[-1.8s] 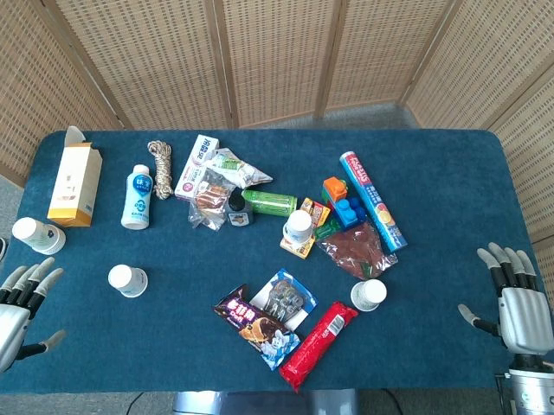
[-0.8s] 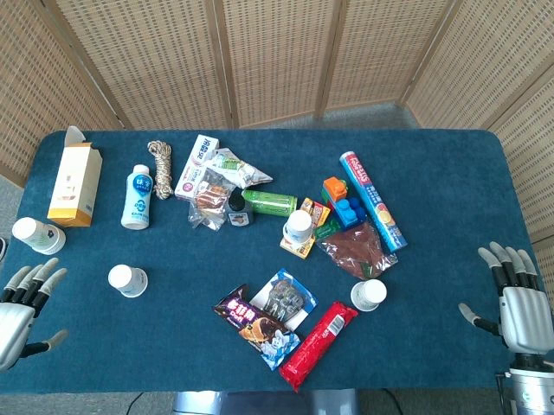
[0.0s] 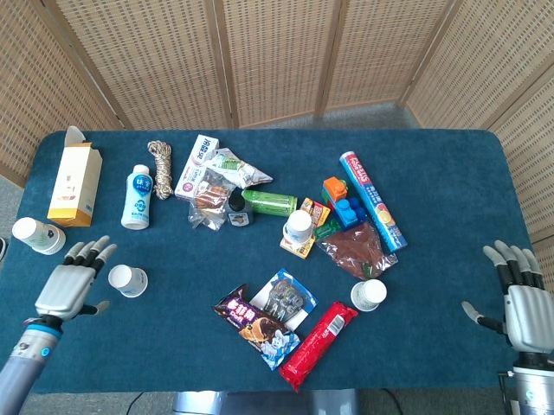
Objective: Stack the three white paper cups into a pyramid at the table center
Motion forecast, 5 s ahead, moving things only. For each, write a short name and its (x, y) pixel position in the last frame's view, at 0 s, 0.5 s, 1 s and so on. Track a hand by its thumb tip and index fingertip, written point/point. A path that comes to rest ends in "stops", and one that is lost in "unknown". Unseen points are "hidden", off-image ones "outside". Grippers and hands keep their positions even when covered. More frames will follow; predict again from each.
white paper cup: (128, 280) (129, 281) (151, 267) (180, 254) (210, 252) (221, 245) stops
left robot hand: (108, 303)/(116, 246) (124, 299)/(140, 251) (147, 284)/(158, 241) (177, 271)/(185, 231) (209, 266)/(216, 228) (222, 261)/(228, 214) (196, 263)/(202, 211) (162, 270)/(167, 214) (97, 299)/(98, 239) (57, 319)/(50, 256) (46, 321)/(37, 256)
right robot hand: (463, 303)/(485, 247) (467, 302)/(490, 246) (467, 302)/(489, 247) (467, 302)/(488, 247) (469, 301)/(492, 246) (469, 301)/(492, 246) (464, 302)/(484, 248) (459, 304)/(477, 251) (453, 310)/(468, 254) (441, 313)/(451, 258) (401, 297)/(403, 243)

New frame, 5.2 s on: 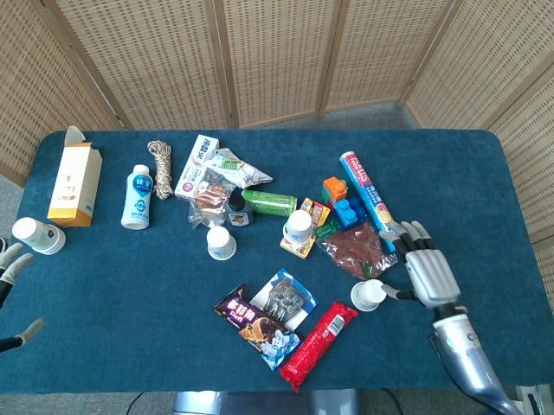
white paper cup: (298, 227) (298, 227) (298, 227) (298, 227) (298, 229) (278, 246) (258, 257) (259, 251) (258, 250) (254, 249) (250, 251)
left robot hand: (42, 321)/(32, 255) (42, 316)/(30, 251) (41, 314)/(30, 249) (42, 312)/(30, 247) (45, 313)/(35, 250) (48, 315)/(39, 251) (47, 315)/(38, 251) (47, 316)/(40, 252) stops
right robot hand: (383, 286)/(381, 233) (326, 272)/(315, 212) (301, 258)/(294, 207) (293, 245)/(294, 204) (296, 244)/(295, 209) (281, 259)/(276, 225) (263, 270)/(255, 236) (261, 263)/(256, 231) (259, 262)/(254, 230) (256, 261)/(249, 229) (253, 262)/(246, 230)

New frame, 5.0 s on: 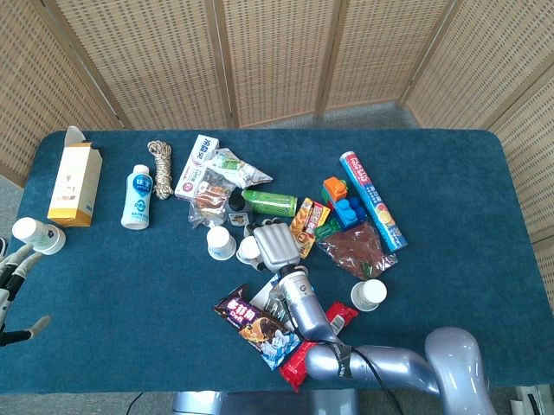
white paper cup: (369, 295) (369, 295) (369, 295) (369, 295) (369, 295) (369, 295) (369, 296) (368, 297) (368, 297) (365, 297) (345, 279)
left robot hand: (49, 317)/(42, 253) (50, 317)/(43, 253) (50, 318)/(44, 254) (51, 319)/(46, 254) (53, 319)/(48, 255) (55, 319)/(50, 256) (57, 320)/(52, 256) stops
right robot hand: (253, 262)/(246, 230) (257, 268)/(241, 212) (265, 266)/(251, 209) (295, 271)/(280, 216) (327, 284)/(306, 231) (355, 295)/(327, 244) (367, 306)/(339, 255) (372, 313)/(343, 263) (378, 316)/(354, 272) (373, 307)/(359, 279) (354, 291)/(340, 261)

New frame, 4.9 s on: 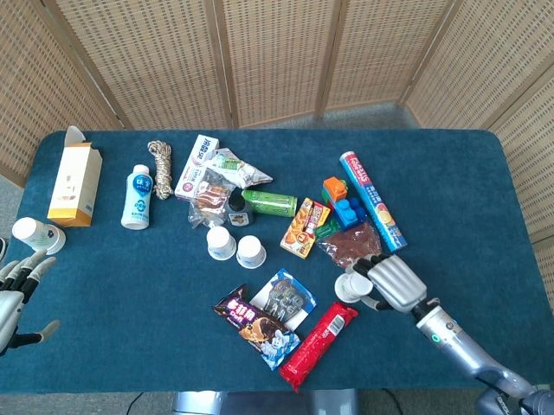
white paper cup: (353, 286) (313, 250) (264, 246) (238, 242) (238, 231) (236, 236) stops
right robot hand: (362, 297)/(348, 269) (322, 263)/(308, 232) (274, 257)/(257, 226) (247, 254)/(229, 222) (246, 244)/(229, 213) (242, 248)/(225, 217) (240, 250)/(222, 219) (241, 251)/(222, 219) (245, 250)/(225, 214) (277, 243)/(263, 203) (325, 233)/(315, 188)

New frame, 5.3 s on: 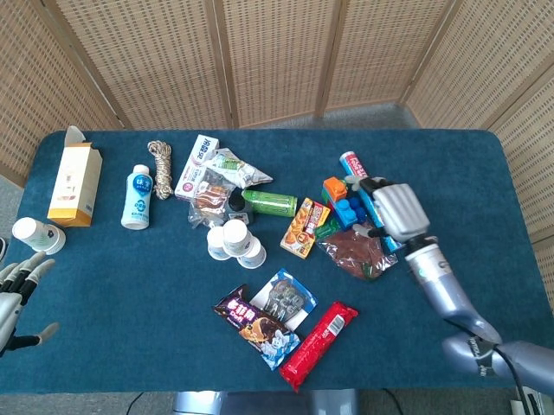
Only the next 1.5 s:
left robot hand: (58, 324)/(54, 260) (57, 327)/(55, 264) (52, 325)/(45, 263) (43, 322)/(32, 260)
right robot hand: (354, 227)/(345, 179) (416, 245)/(420, 190) (443, 275)/(454, 215) (449, 291)/(465, 231)

